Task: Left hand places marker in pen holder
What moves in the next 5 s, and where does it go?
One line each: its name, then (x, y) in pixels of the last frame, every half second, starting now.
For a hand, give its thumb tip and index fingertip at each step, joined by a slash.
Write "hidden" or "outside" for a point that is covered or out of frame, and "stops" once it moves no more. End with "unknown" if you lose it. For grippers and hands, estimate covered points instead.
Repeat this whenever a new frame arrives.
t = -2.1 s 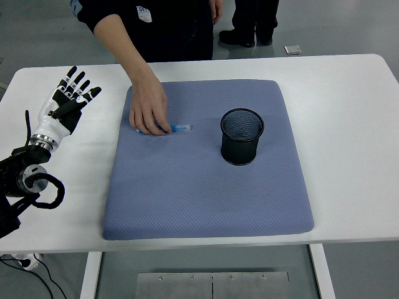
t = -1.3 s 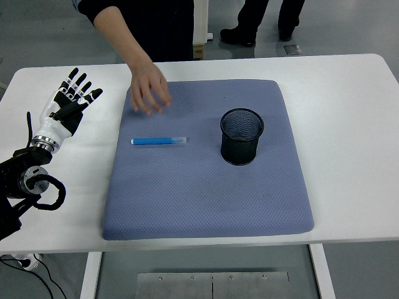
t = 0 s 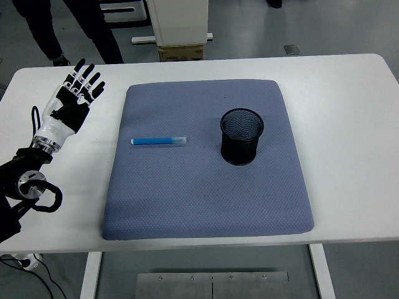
black and white robot hand: (104, 83)/(84, 59) (83, 64)/(63, 27) (134, 87)/(128, 41) (158, 107)/(167, 60) (173, 132)/(197, 86) (171, 143)/(197, 100) (157, 156)/(188, 117) (148, 159)/(181, 124) (152, 157)/(176, 137) (158, 153)/(173, 145) (160, 152)/(171, 148)

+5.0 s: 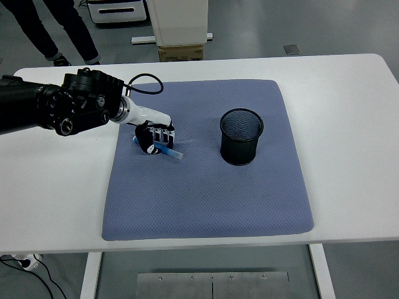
blue marker: (158, 148) (159, 147) (168, 138) (184, 121) (201, 108) (230, 106) (254, 110) (266, 117) (252, 127) (245, 133) (243, 136)
black and white robot hand: (160, 152)/(171, 148) (161, 151)/(171, 147) (169, 143)/(179, 140) (184, 128)/(194, 125) (201, 115)/(212, 112) (230, 113)/(241, 108) (253, 115)/(265, 109) (266, 119)/(281, 108) (264, 107)/(273, 85) (236, 78)/(232, 43) (188, 60)/(172, 29)

